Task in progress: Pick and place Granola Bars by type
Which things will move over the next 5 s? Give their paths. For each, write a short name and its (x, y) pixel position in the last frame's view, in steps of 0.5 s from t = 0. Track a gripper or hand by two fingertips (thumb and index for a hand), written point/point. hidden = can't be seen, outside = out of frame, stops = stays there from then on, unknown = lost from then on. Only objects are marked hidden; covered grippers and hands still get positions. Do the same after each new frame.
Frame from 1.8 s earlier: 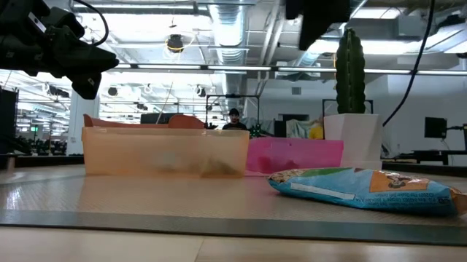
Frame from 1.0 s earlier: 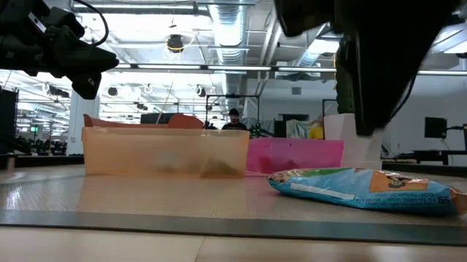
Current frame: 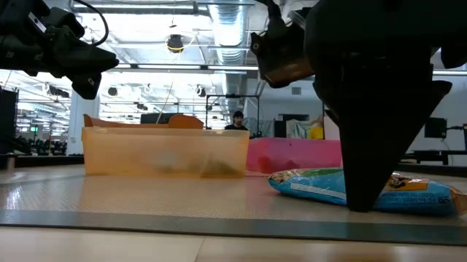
blue granola bar: (370, 191) (370, 191) (362, 187) (225, 73) hidden hidden (135, 36) (145, 47) (157, 62) (173, 90) (193, 127)
robot's right gripper: (371, 198)/(364, 188) (366, 197)/(363, 190) (356, 188)/(357, 187) (216, 84)/(220, 91) outside outside (115, 6)/(118, 11) (144, 49)/(146, 52) (150, 57)/(151, 59) (166, 90)/(168, 93) (196, 133)/(198, 134)

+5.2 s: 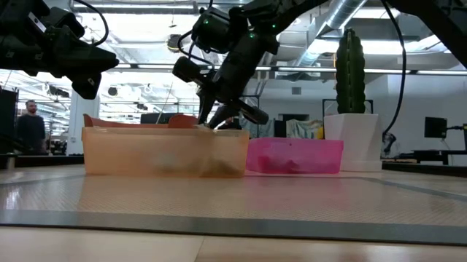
blue granola bar: (201, 143) (202, 154) stops
hand on the left: outside (41, 151)/(39, 154) (42, 151)/(39, 155) (39, 149)/(38, 153) (34, 145)/(31, 149) outside outside outside outside (75, 151)/(71, 155) outside
hand on the right: outside outside (80, 149)/(82, 152) (72, 150)/(74, 153) (74, 148)/(75, 152) (63, 150)/(65, 154) (60, 149)/(62, 153) (61, 147)/(63, 153) (59, 149)/(61, 154) outside outside
robot's right gripper: (199, 136)/(202, 137) (199, 136)/(208, 140) (193, 132)/(203, 138) (167, 86)/(176, 94) (145, 22)/(152, 33) (136, 11)/(143, 24) outside outside outside outside (283, 12)/(282, 20)

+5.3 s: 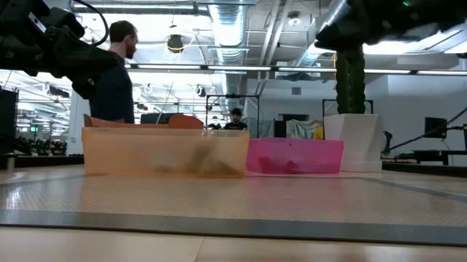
hand on the right: outside outside outside (174, 114)/(173, 117) (178, 106)/(177, 111) (181, 101)/(180, 106) stops
robot's right gripper: (313, 35)/(312, 42) (349, 54)/(346, 60) (361, 66)/(358, 71) (364, 68)/(360, 71) stops

